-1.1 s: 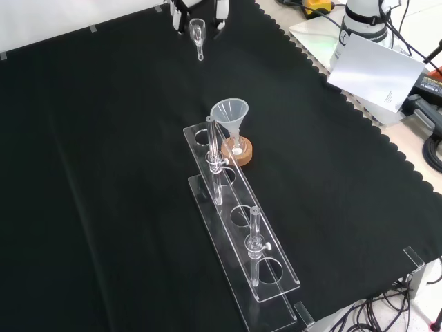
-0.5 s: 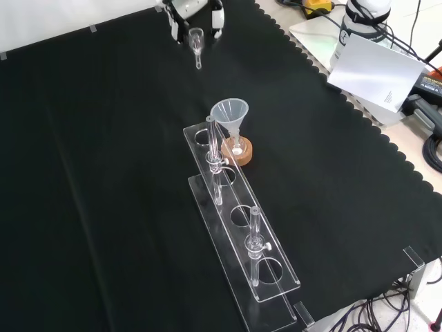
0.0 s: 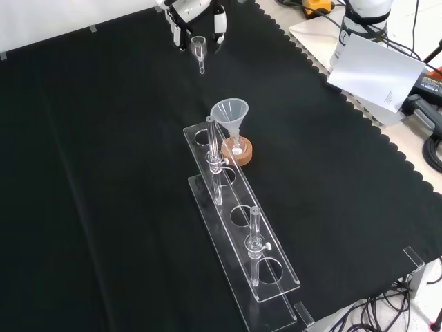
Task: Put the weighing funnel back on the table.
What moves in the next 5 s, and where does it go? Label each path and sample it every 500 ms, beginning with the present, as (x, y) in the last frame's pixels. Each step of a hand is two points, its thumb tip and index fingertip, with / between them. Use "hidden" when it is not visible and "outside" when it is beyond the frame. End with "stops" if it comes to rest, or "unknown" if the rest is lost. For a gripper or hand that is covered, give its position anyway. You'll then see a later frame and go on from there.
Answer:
clear glass weighing funnel: (200, 52) (192, 50) (186, 55) (179, 68) (173, 84) (166, 97) (164, 104) (164, 109) (163, 113) (163, 116) (164, 119)
white robot hand: (216, 52)/(188, 45) (209, 50)/(181, 43) (201, 57)/(175, 50) (193, 69)/(170, 63) (188, 84)/(164, 79) (180, 97)/(157, 91) (178, 104)/(155, 99) (177, 109)/(155, 103) (176, 114)/(154, 108) (176, 118)/(154, 112) (178, 120)/(155, 114)

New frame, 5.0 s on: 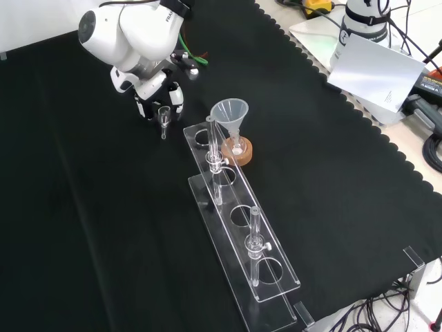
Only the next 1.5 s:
white robot hand: (178, 120)/(155, 114) (179, 114)/(148, 110) (180, 107)/(142, 107) (182, 102)/(136, 104)

